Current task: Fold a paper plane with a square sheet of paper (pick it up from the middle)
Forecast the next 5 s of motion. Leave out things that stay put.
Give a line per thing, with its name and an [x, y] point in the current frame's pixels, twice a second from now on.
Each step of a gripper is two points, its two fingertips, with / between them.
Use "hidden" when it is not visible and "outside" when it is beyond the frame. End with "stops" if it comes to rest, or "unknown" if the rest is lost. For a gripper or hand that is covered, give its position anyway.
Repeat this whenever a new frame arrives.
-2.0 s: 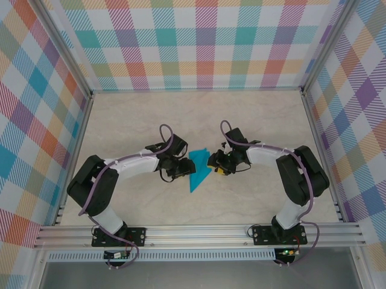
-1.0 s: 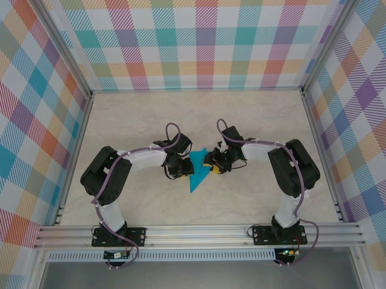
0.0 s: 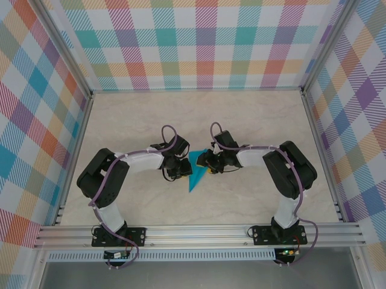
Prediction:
blue folded paper: [197, 166] [195, 164] [204, 151] [210, 167] [202, 171] [194, 176] stops
robot's left gripper: [187, 175]/[190, 174] [187, 175]/[190, 174] [172, 169]/[178, 166] [139, 175]/[148, 168] [140, 177]/[150, 169] [169, 176]/[178, 171] [175, 177]/[184, 170] [177, 175]/[186, 168] stops
robot's right gripper: [197, 165]/[202, 169] [194, 161]/[197, 163] [203, 149]/[203, 149] [205, 161]/[208, 159] [182, 169]/[199, 165] [192, 169]/[193, 170] [198, 168]/[199, 169] [201, 164]/[203, 166] [196, 171]/[198, 171] [201, 177]/[203, 178] [202, 174]/[205, 176]

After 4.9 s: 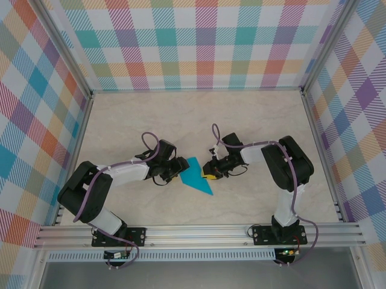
blue folded paper: [194, 176] [194, 176] [193, 174] [192, 167] [193, 165] [193, 169] [195, 171] stops
robot's left gripper: [177, 174]/[186, 167] [178, 175]/[188, 168] [177, 174]/[187, 167] [173, 168]/[182, 159] [182, 162]/[187, 157] [184, 162]/[184, 161] [188, 166]/[189, 166] stops
robot's right gripper: [202, 175]/[204, 176] [201, 174]/[206, 176] [197, 172]/[198, 173] [199, 162]/[200, 163] [198, 161]/[199, 162] [199, 168]/[201, 170] [207, 165]/[213, 167] [197, 190]/[204, 184] [194, 188]/[199, 181] [196, 186]/[200, 180] [199, 185]/[201, 182]

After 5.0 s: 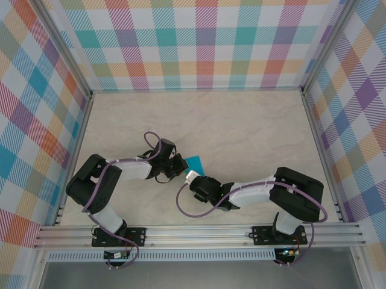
blue folded paper: [197, 172] [193, 172] [194, 171] [196, 172] [196, 173] [195, 174] [195, 173] [197, 171] [200, 169] [202, 168] [204, 168]
robot's left gripper: [187, 168]/[187, 168] [176, 169]/[186, 161] [169, 170]/[180, 161] [176, 171]/[187, 162] [184, 168]/[185, 167] [184, 169]/[184, 169] [177, 170]/[182, 166] [169, 167]/[175, 163] [172, 168]/[176, 164] [181, 164]/[184, 161] [189, 165]/[196, 160]
robot's right gripper: [199, 185]/[201, 182] [199, 184]/[199, 184] [199, 184]/[199, 183] [200, 185]/[201, 184] [199, 185]/[201, 184] [197, 184]/[200, 182] [198, 184]/[199, 184] [201, 181]/[201, 181] [205, 179]/[205, 179] stops

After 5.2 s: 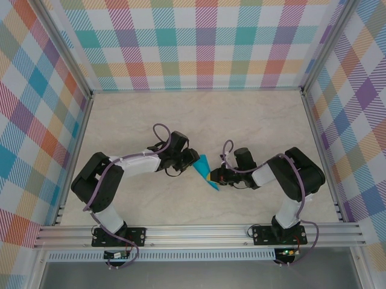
robot's left gripper: [191, 164]/[198, 159] [195, 164]/[199, 160] [205, 164]/[209, 161] [206, 167]/[211, 164] stops
robot's right gripper: [207, 178]/[207, 178] [209, 177]/[209, 177] [208, 176]/[208, 176] [208, 176]/[208, 176] [209, 176]/[210, 177] [213, 182]/[214, 182] [213, 183]/[215, 184] [213, 181]/[216, 182] [213, 180]/[214, 180] [212, 184]/[214, 185] [213, 185]/[213, 186]

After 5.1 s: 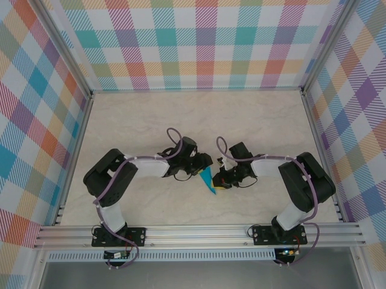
blue folded paper: [206, 172] [197, 173] stops
robot's left gripper: [205, 168]/[212, 164] [181, 169]/[190, 163] [177, 171]/[189, 164] [178, 173]/[185, 169] [183, 172]/[183, 172] stops
robot's right gripper: [212, 186]/[212, 187] [202, 189]/[202, 189] [205, 191]/[205, 191] [205, 191]/[206, 190] [204, 189]/[205, 187] [203, 183]/[206, 181] [195, 187]/[200, 179] [192, 192]/[195, 184] [194, 187]/[199, 177] [197, 190]/[199, 181] [196, 183]/[198, 179]

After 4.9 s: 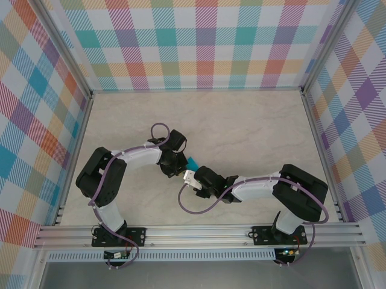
robot's left gripper: [183, 171]/[183, 171] [179, 172]/[185, 168] [169, 162]/[179, 155] [166, 168]/[176, 161] [169, 168]/[178, 162] [173, 168]/[180, 163] [188, 170]/[193, 167] [191, 168]/[196, 165] [195, 170]/[200, 167] stops
robot's right gripper: [196, 184]/[198, 179] [198, 180]/[198, 180] [197, 177]/[197, 177] [197, 181]/[197, 181] [196, 181]/[196, 181] [197, 179]/[197, 179] [198, 179]/[198, 179] [198, 179]/[198, 179] [199, 179]/[201, 179] [204, 183]/[205, 183] [205, 187]/[206, 187]

